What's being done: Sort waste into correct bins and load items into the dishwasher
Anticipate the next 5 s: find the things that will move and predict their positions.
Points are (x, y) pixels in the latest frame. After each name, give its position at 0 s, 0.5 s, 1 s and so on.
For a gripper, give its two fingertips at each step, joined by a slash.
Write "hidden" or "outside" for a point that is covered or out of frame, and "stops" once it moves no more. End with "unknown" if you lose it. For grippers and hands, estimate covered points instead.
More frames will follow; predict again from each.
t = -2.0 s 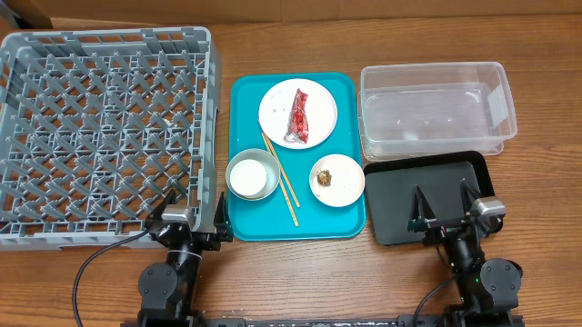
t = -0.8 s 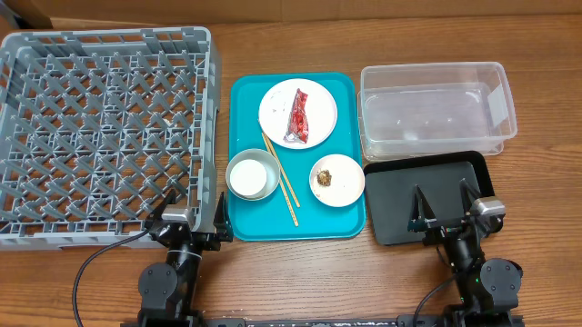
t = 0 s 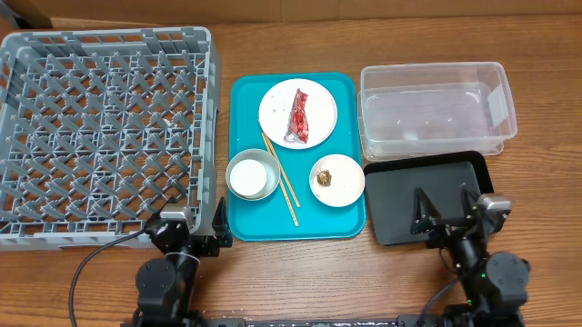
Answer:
red wrapper: (297, 117) (297, 117) (297, 117) (297, 117) (297, 117) hidden hidden (425, 122) stops
crumpled white napkin: (293, 111) (293, 111) (293, 111) (293, 111) (293, 111) (293, 111) (293, 111) (293, 111) hidden hidden (335, 64)
robot's left gripper: (175, 199)/(222, 199) (158, 201)/(209, 195) (162, 199)/(211, 190) (138, 207)/(187, 189) stops
robot's right gripper: (419, 189)/(462, 186) (423, 151)/(471, 153) (389, 108)/(430, 107) (297, 107)/(335, 96) (288, 131)/(313, 127) (309, 123)/(309, 123) (403, 92)/(403, 92) (345, 61)/(369, 69) (269, 108)/(294, 105) (283, 119)/(287, 118) (324, 92)/(324, 92)

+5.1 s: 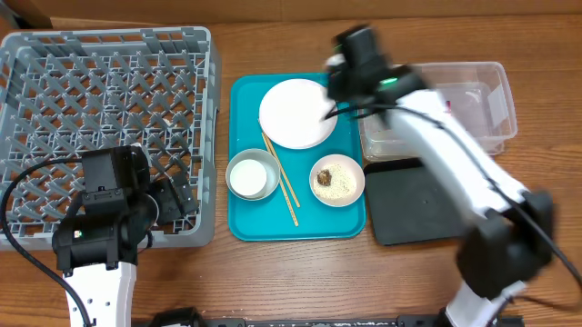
crumpled white napkin: (335, 64) (410, 116) (409, 99) stops
pale pink bowl: (336, 180) (336, 180) (336, 180) (336, 180) (337, 183) (339, 187) (351, 178) (400, 169) (401, 180) (399, 190) (397, 198)
brown food scrap: (324, 178) (324, 178) (324, 178) (324, 178) hidden hidden hidden (407, 171) (427, 184) (444, 194) (458, 202)
white rice: (336, 183) (336, 183) (336, 183) (336, 183) hidden (339, 191) (353, 183) (410, 178) (417, 189) (421, 198) (424, 205)
robot's right gripper: (352, 80)/(352, 80) (406, 90)/(426, 104) (414, 114)/(443, 123) (317, 187)/(341, 178) (309, 201)/(321, 196) (316, 199)/(316, 199) (328, 177)/(328, 177) (393, 157)/(393, 157) (420, 163)/(420, 164) (454, 156)/(453, 157) (420, 168)/(424, 177)

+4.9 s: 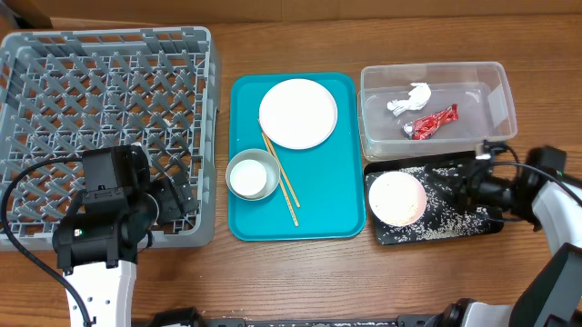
pale pink bowl: (397, 198) (397, 198) (397, 198) (397, 198) (397, 198) (400, 200) (405, 204) (409, 207) (407, 198) (409, 187) (414, 175)
robot's right gripper: (425, 169)/(426, 178) (418, 172)/(432, 178) (422, 185)/(435, 190) (381, 171)/(399, 179) (370, 178)/(383, 185) (379, 183)/(383, 185) (382, 186)/(383, 187) (384, 196)/(386, 197) (384, 192)/(384, 192) (399, 167)/(399, 167) (427, 157)/(427, 157)

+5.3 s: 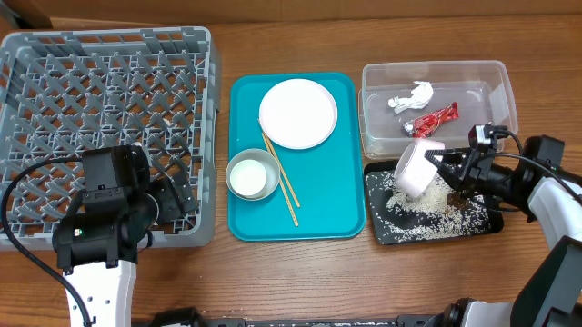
pale pink bowl: (417, 167) (424, 165) (428, 169) (426, 183) (400, 146) (336, 106) (300, 107) (297, 114) stops
white cup: (248, 177) (248, 177) (248, 177) (248, 177) (248, 177) (248, 177) (248, 177) (248, 177) (248, 177) (253, 176) (272, 160)
robot's right gripper: (425, 156)/(425, 156) (437, 150)/(437, 150) (437, 148)/(437, 148) (429, 157)/(429, 157) (417, 141)/(417, 141) (301, 114)/(301, 114) (282, 124)/(282, 124) (274, 140)/(303, 120) (261, 159)/(289, 149) (264, 184)/(274, 182) (291, 161)/(291, 161)

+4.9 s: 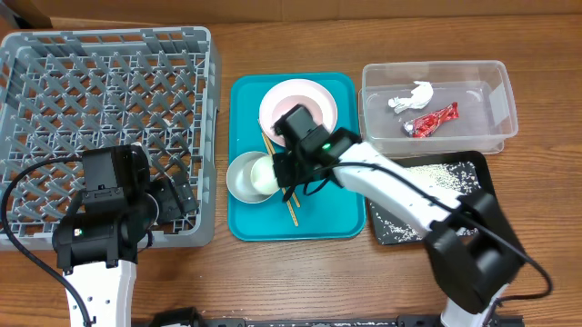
white cup: (264, 174) (290, 141) (305, 132) (314, 126) (304, 128) (294, 131) (256, 137) (152, 162) (132, 181) (139, 185) (139, 184)
robot's left gripper: (139, 206)/(187, 188) (197, 156)/(239, 151) (297, 119)/(319, 143) (313, 117)/(321, 154) (315, 121)/(321, 155) (315, 125)/(320, 151) (241, 139)/(261, 139) (122, 181)/(147, 163) (112, 189)/(139, 171) (100, 173)/(136, 148) (211, 150)/(250, 147)
robot's right gripper: (282, 173)/(282, 173) (348, 123)/(349, 123) (338, 132)/(338, 132) (336, 134)/(336, 134) (327, 141)/(327, 141) (325, 141)/(326, 143) (386, 143)/(405, 150) (437, 135)/(467, 146) (437, 137)/(467, 148) (437, 139)/(467, 150) (439, 144)/(473, 156)

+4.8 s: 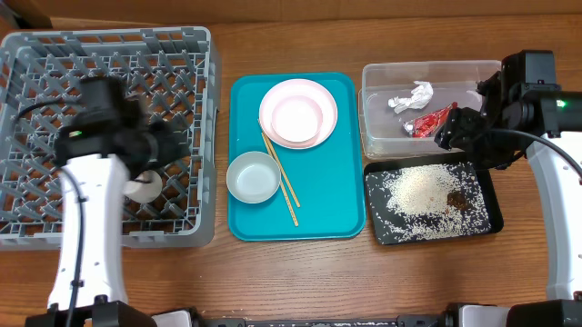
grey bowl: (253, 177) (253, 177) (253, 174) (213, 144) (174, 113) (141, 101) (123, 114) (115, 124) stops
robot's left gripper: (156, 158)/(192, 143) (262, 170)/(292, 177) (277, 182)/(277, 182) (235, 99)/(235, 99) (170, 86)/(170, 86) (134, 100)/(135, 99) (111, 126)/(112, 109) (146, 93)/(170, 87) (284, 94)/(323, 112) (296, 129)/(313, 137) (301, 117)/(301, 117)
robot's right gripper: (437, 140)/(470, 152) (439, 145)/(474, 157) (440, 146)/(474, 158) (440, 146)/(474, 158) (440, 148)/(474, 160) (440, 149)/(474, 162) (440, 150)/(474, 163) (445, 154)/(483, 168) (450, 154)/(492, 169) stops

